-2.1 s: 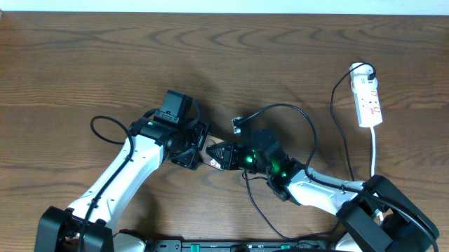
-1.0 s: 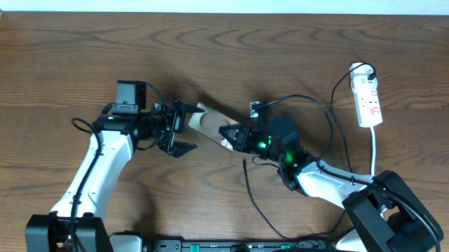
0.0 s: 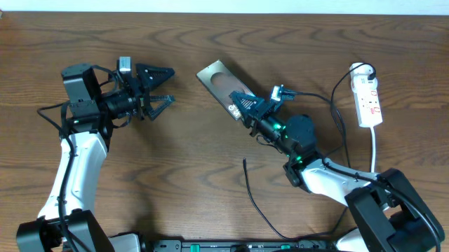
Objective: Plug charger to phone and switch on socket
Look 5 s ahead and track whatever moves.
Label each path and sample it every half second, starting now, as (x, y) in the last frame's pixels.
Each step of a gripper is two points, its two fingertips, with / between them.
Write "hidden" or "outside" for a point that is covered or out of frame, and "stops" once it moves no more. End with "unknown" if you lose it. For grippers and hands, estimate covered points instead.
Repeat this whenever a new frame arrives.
Galaxy phone: (225, 90) (217, 94) (209, 99) (202, 103) (202, 103) (203, 103) (200, 102) (197, 100) (177, 100) (156, 100) (135, 99)
robot's left gripper: (171, 94)/(172, 71) (176, 92)/(180, 70) (191, 91)/(198, 72) (201, 91)/(211, 74) (203, 86)/(207, 78) (206, 83)/(206, 82) (206, 82)/(206, 82) (197, 80)/(197, 79) (146, 73)/(146, 73) (137, 75)/(137, 75) (137, 76)/(137, 76)
robot's right gripper: (232, 95)/(232, 95) (217, 102)/(217, 102) (207, 108)/(207, 108) (206, 110)/(206, 110) (207, 109)/(207, 110) (207, 109)/(207, 109) (207, 109)/(207, 110) (214, 98)/(202, 117) (210, 98)/(209, 108) (201, 100)/(218, 117) (217, 132)/(245, 145)

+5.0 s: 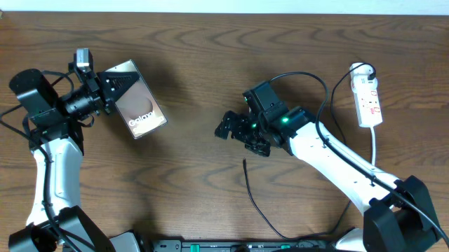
black charger cable: (335, 228) (335, 228) (335, 228) (335, 228) (335, 228) (335, 228) (331, 226) (318, 214) (301, 199) (294, 190) (289, 183)
robot's right gripper: (217, 132)/(245, 145) (230, 153)/(261, 163) (230, 169)/(258, 176) (233, 170)/(255, 172) (235, 168)/(250, 169) (240, 170)/(241, 170) (234, 174)/(234, 174) (191, 164)/(191, 164) (178, 161)/(178, 161) (171, 154)/(171, 154) (162, 140)/(162, 140)

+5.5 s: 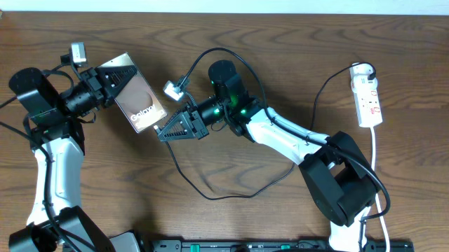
Galaxy phone: (132, 93) (132, 93) (132, 93) (131, 93) (131, 93) (130, 93) (129, 92) (127, 90) (127, 89) (126, 88) (122, 83)
robot's left gripper: (134, 69)/(134, 69) (135, 69)/(135, 69) (135, 69)/(135, 69) (135, 69)/(135, 69) (135, 70)/(135, 70) (135, 70)/(135, 69) (133, 68)/(133, 68) (132, 67)/(132, 67) (132, 67)/(132, 66) (130, 65)/(130, 65) (122, 58)/(123, 57)
robot's right gripper: (160, 137)/(160, 137) (160, 136)/(160, 136) (159, 136)/(159, 136) (159, 136)/(159, 136) (156, 138)/(156, 138) (155, 137)/(155, 137) (154, 136)/(154, 136) (152, 133)/(152, 133) (151, 131)/(151, 131) (151, 130)/(151, 130) (152, 124)/(152, 124)

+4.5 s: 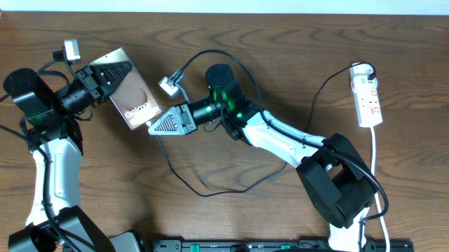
Galaxy phone: (126, 88) (121, 83) (108, 82) (110, 86) stops
black charger cable: (280, 171) (281, 170) (291, 184) (320, 209) (325, 213) (325, 213) (325, 213) (324, 213) (320, 210) (300, 193) (292, 181)
robot's left gripper: (130, 65)/(130, 65) (120, 57)/(120, 57) (108, 57)/(108, 57) (112, 61)/(112, 61) stops
robot's right gripper: (151, 130)/(151, 130) (152, 123)/(152, 123) (171, 135)/(171, 135) (238, 141)/(238, 141) (237, 140)/(254, 140) (231, 147)/(250, 148) (231, 148)/(249, 149) (237, 147)/(242, 148) (230, 141)/(230, 141) (175, 143)/(175, 143) (168, 139)/(168, 139)

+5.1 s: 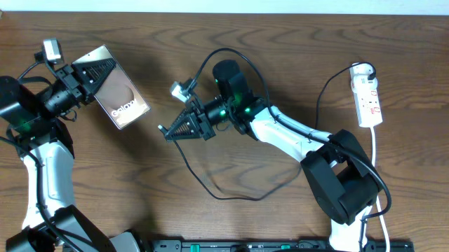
Galaxy phone: (112, 87) (113, 84) (116, 84) (118, 84) (117, 84) (118, 84) (117, 84) (114, 80) stops
black charger cable: (291, 179) (279, 171) (277, 169) (276, 167) (275, 167) (273, 164) stops
robot's left gripper: (113, 62)/(113, 62) (114, 59)/(114, 59) (119, 59)/(119, 58) (120, 59)/(120, 59) (120, 59)/(120, 59) (118, 59)/(118, 58) (120, 60)/(120, 60) (115, 54)/(115, 54) stops
robot's right gripper: (166, 136)/(166, 136) (154, 132)/(154, 132) (151, 131)/(151, 131) (150, 130)/(150, 130) (150, 129)/(150, 129) (148, 128)/(148, 128) (146, 121)/(146, 121) (147, 122)/(147, 122) stops

